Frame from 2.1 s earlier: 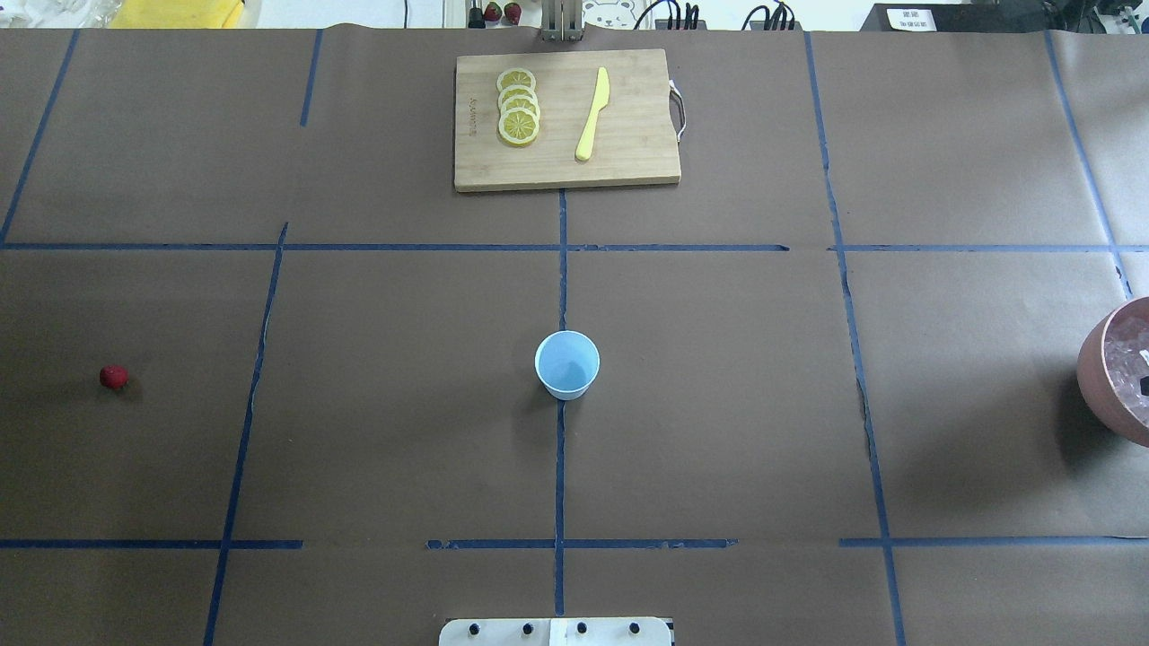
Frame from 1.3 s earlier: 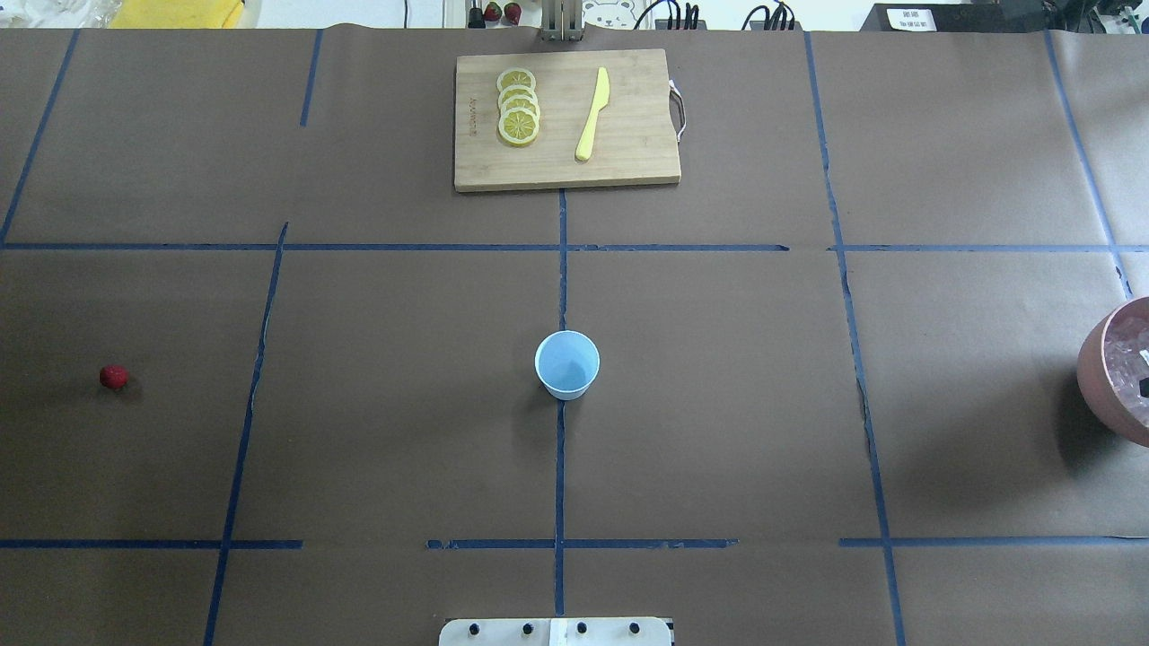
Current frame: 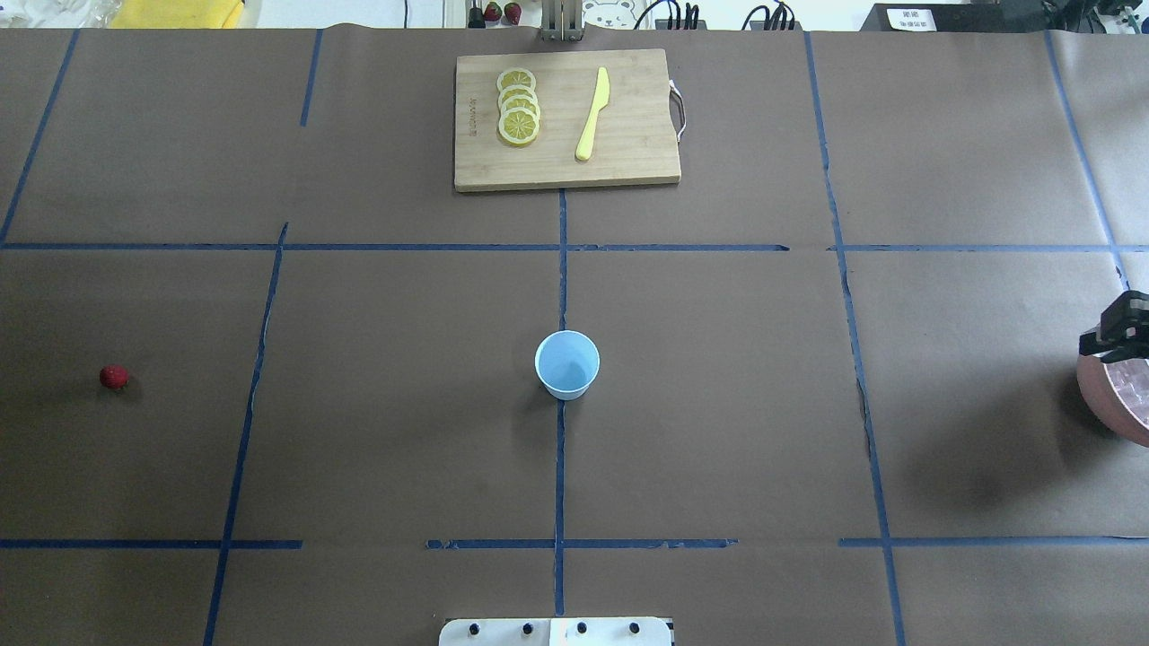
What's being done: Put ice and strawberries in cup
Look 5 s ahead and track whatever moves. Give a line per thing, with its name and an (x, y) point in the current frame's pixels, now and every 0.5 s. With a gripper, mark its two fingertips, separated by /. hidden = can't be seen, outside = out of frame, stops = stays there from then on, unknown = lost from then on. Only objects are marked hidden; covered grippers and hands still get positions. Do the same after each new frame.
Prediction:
clear ice cube: hidden (795, 366) (669, 363) (595, 356) (566, 358) (567, 364) (563, 375) stops
right gripper: (1083, 346)/(1101, 357) (817, 358)/(835, 373) (658, 356)/(678, 372) (586, 349)/(604, 365) (555, 351)/(576, 366) (553, 353)/(576, 371) (536, 343)/(588, 379) (589, 308)/(645, 347) (775, 305)/(833, 334) outside outside

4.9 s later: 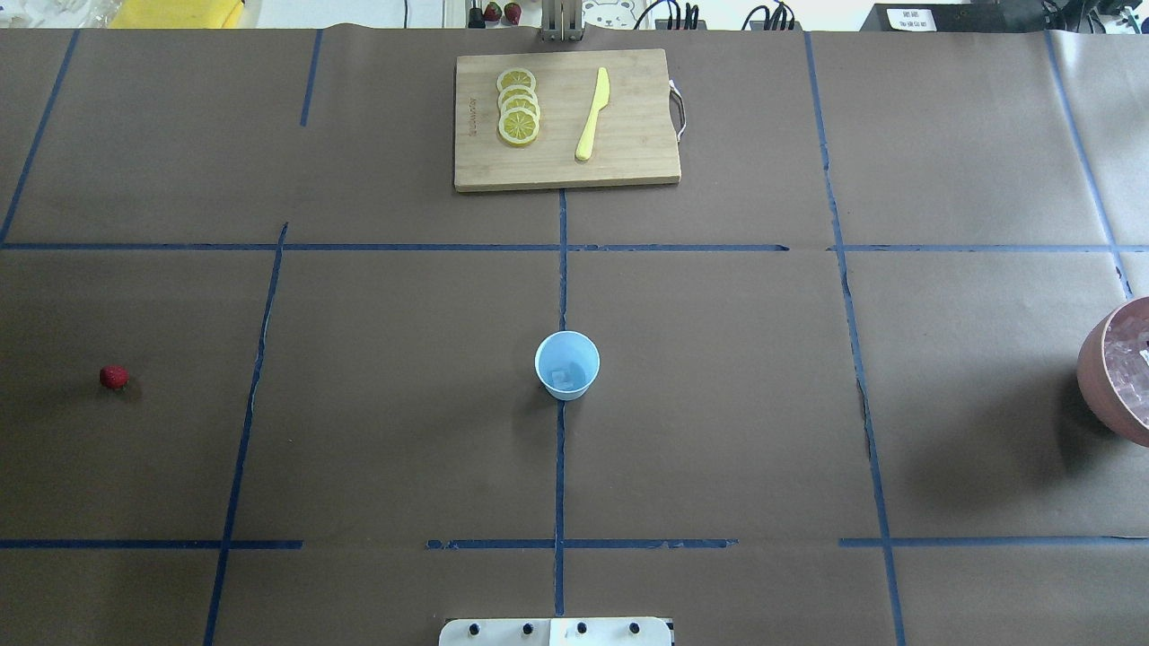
right gripper: outside outside outside outside outside outside outside outside outside (958, 354)/(979, 361) (653, 368)/(673, 381)

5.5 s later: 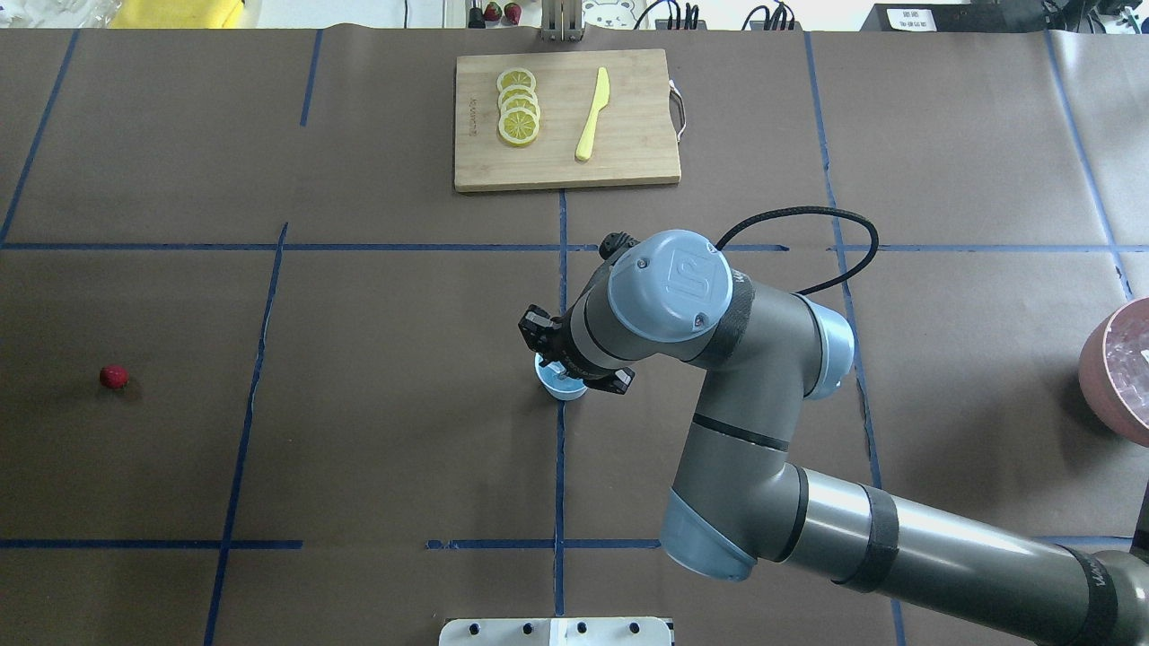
right gripper: (542, 361)/(566, 375) (536, 357)/(564, 375) (528, 343)/(581, 378) (576, 325)/(628, 362) (769, 330)/(834, 363) (970, 350)/(1045, 369) (1106, 350)/(1147, 368) outside outside (1134, 348)/(1147, 368) (1127, 346)/(1147, 366)

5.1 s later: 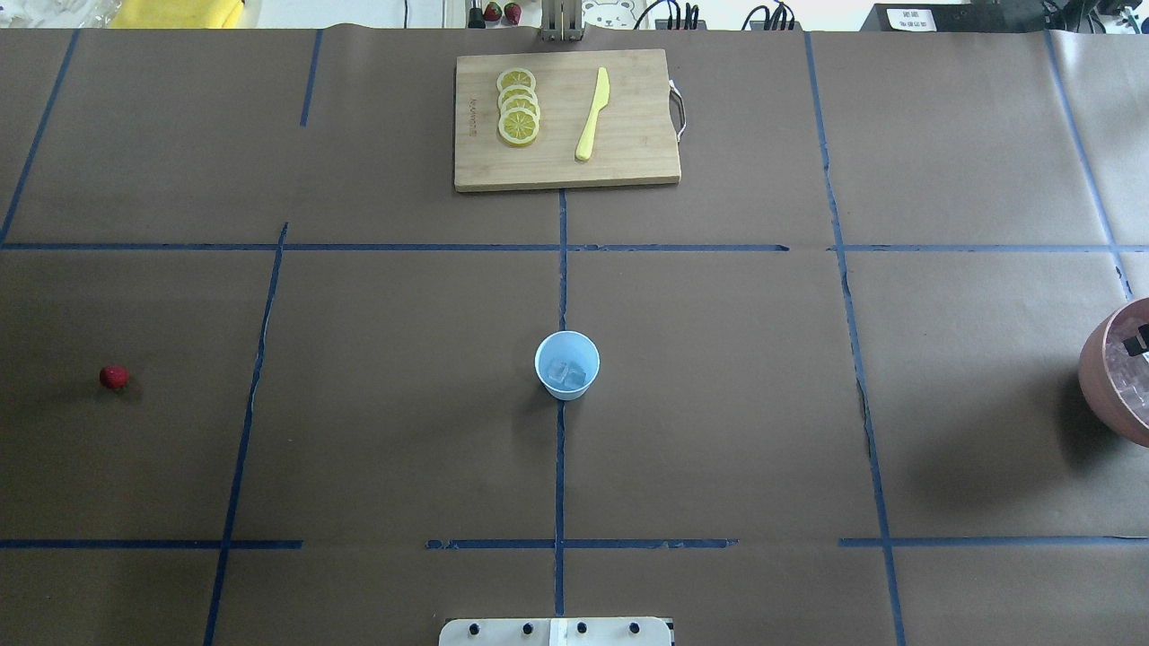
clear ice cube: hidden hidden hidden hidden hidden hidden (945, 317) (661, 325) (571, 327) (564, 345) (564, 368)
right gripper: (1126, 346)/(1147, 366) (1132, 353)/(1147, 367) (1140, 358)/(1147, 368) outside outside (1118, 306)/(1132, 316) (930, 307)/(954, 318) (650, 314)/(672, 333) (561, 318)/(582, 334) (552, 328)/(578, 351) (543, 328)/(584, 363)

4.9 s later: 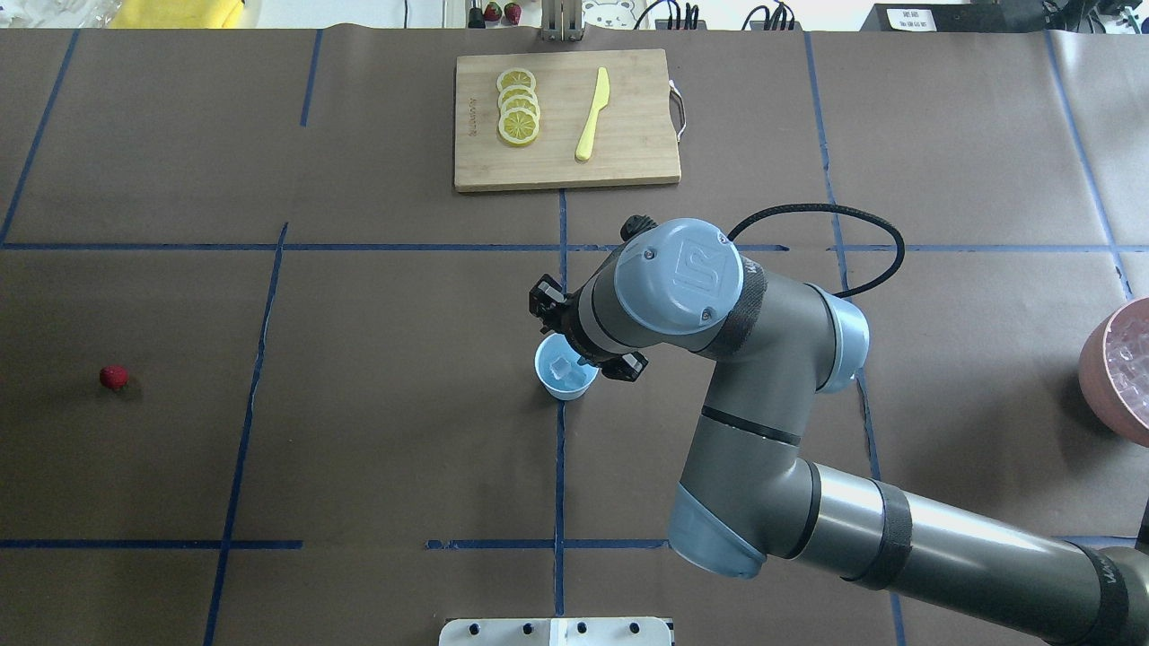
red strawberry: (113, 377) (113, 377) (113, 377) (113, 377) (113, 377) (113, 377) (113, 377) (115, 377) (123, 379) (136, 380) (276, 361)
left gripper: outside outside outside outside (77, 380)/(81, 368) (121, 377)/(125, 365) (129, 379)/(133, 366) (131, 379)/(135, 367) (136, 382)/(141, 369) (146, 383)/(152, 371) (287, 361)/(293, 348)
right gripper: (544, 328)/(583, 362) (551, 325)/(600, 367) (669, 305)/(733, 358) (888, 276)/(960, 323) (1050, 282)/(1116, 323) (1103, 286)/(1147, 325) stops

